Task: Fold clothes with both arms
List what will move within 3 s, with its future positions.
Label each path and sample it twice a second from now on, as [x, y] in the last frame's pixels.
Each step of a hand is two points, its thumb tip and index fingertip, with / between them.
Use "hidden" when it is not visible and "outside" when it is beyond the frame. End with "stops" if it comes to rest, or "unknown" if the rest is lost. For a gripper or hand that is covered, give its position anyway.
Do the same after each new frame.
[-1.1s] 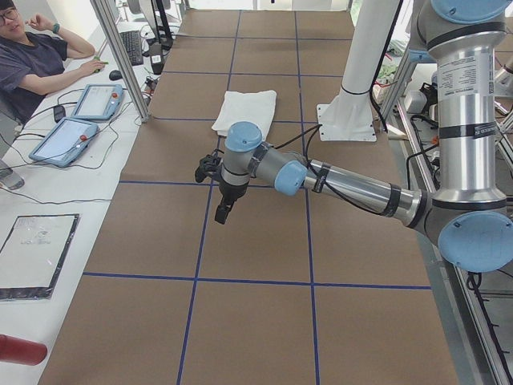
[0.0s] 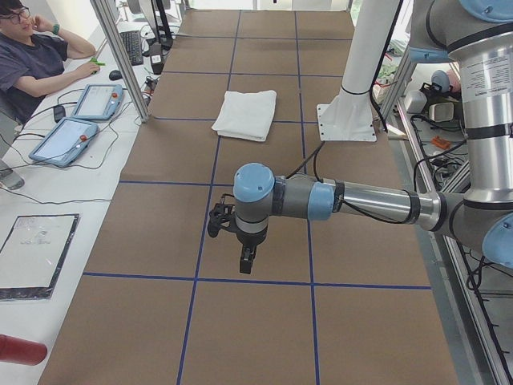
green-handled stick: [102, 47] [102, 47] [102, 47] [102, 47] [98, 45] [79, 32] [61, 19]
human hand on the left: [31, 24]/[28, 20] [40, 31]/[36, 29] [48, 38]/[44, 38] [53, 46]/[49, 47] [52, 52]/[49, 55] [60, 51]/[60, 51] [67, 51]/[71, 47]
human hand on the right: [95, 63]/[101, 66] [94, 61]/[100, 65] [94, 60]/[99, 65] [93, 59]/[98, 64] [91, 58]/[96, 63] [82, 53]/[88, 55] [74, 48]/[79, 48]

